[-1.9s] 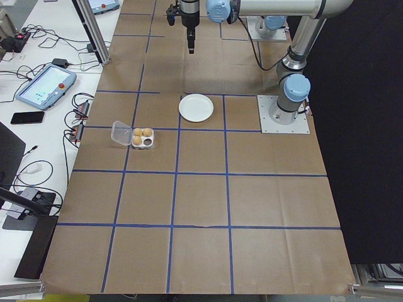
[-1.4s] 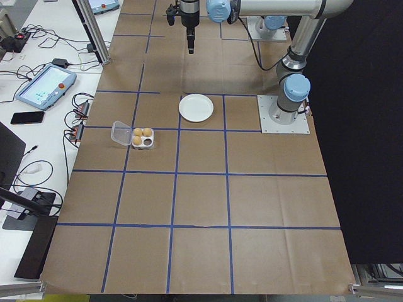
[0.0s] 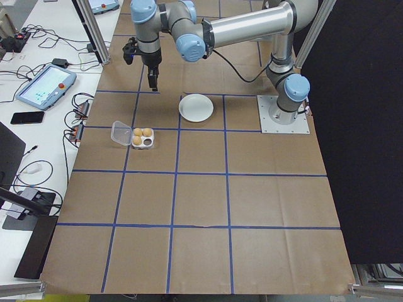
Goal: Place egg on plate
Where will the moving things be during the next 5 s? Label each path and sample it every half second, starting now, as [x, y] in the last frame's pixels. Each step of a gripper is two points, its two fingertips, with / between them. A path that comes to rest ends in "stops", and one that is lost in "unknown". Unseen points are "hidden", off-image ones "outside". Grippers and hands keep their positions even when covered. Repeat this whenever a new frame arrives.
brown egg: [147, 132] [147, 132] [147, 132] [147, 132] [147, 132] [147, 132] [147, 131] [147, 127] [157, 107] [169, 105] [180, 104]
robot's left gripper: [155, 90]/[157, 75] [148, 112]/[150, 96] [146, 130]/[149, 114] [146, 138]/[148, 123] [148, 138]/[149, 127] [148, 137]/[149, 130] [148, 134]/[149, 132] [147, 128]/[147, 126] [158, 109]/[158, 108] [177, 93]/[177, 93] [189, 102]/[189, 100]

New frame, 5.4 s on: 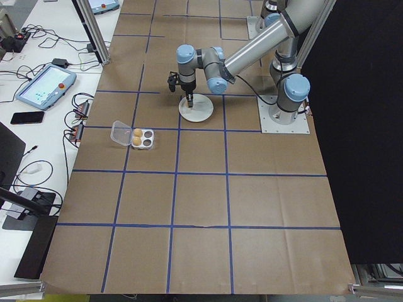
robot's left gripper: [191, 108]/[190, 96] [190, 103]/[188, 91] [179, 93]/[178, 81] [159, 106]/[161, 92] [146, 125]/[154, 111] [133, 131]/[148, 120] [129, 136]/[147, 128] [128, 142]/[146, 135] [130, 143]/[144, 137] [133, 142]/[142, 139] [134, 142]/[140, 139]

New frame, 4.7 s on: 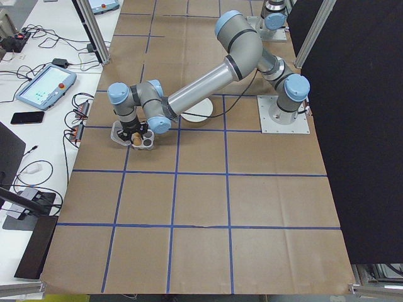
brown egg: [137, 140] [135, 138] [140, 129] [153, 116] [179, 102] [194, 99] [199, 101] [203, 101] stops
robot's left gripper: [134, 142]/[141, 139] [133, 141]/[139, 138] [133, 132]/[139, 129] [149, 116]/[154, 112] [178, 99]/[180, 95] [196, 101]/[197, 96] [195, 108]/[198, 95] [190, 103]/[192, 90] [180, 92]/[180, 78] [157, 105]/[156, 90] [132, 125]/[133, 109]

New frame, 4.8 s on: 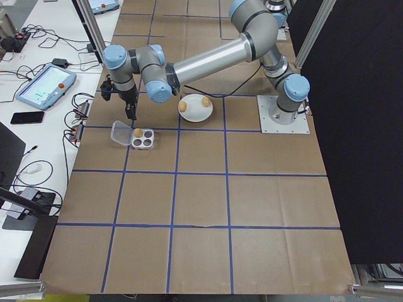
brown egg: [138, 132] [138, 132] [138, 132] [138, 132] [138, 130] [137, 126] [142, 121] [165, 115] [188, 108] [195, 109] [195, 113]
robot's left gripper: [135, 118]/[136, 102] [134, 133]/[136, 117] [136, 139]/[138, 124] [138, 140]/[140, 129] [139, 137]/[140, 131] [139, 135]/[139, 131] [142, 122]/[142, 118] [171, 100]/[171, 97] [194, 106]/[194, 102] [197, 113]/[195, 100] [191, 103]/[189, 89]

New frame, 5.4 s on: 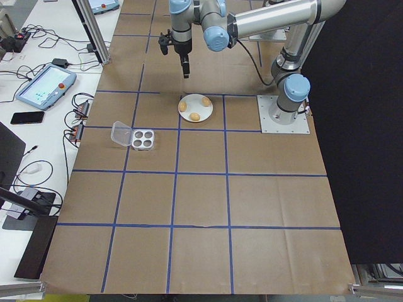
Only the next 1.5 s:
robot's left gripper: [187, 80]/[184, 67] [189, 57]/[186, 44] [192, 49]/[190, 37] [192, 49]/[191, 37]

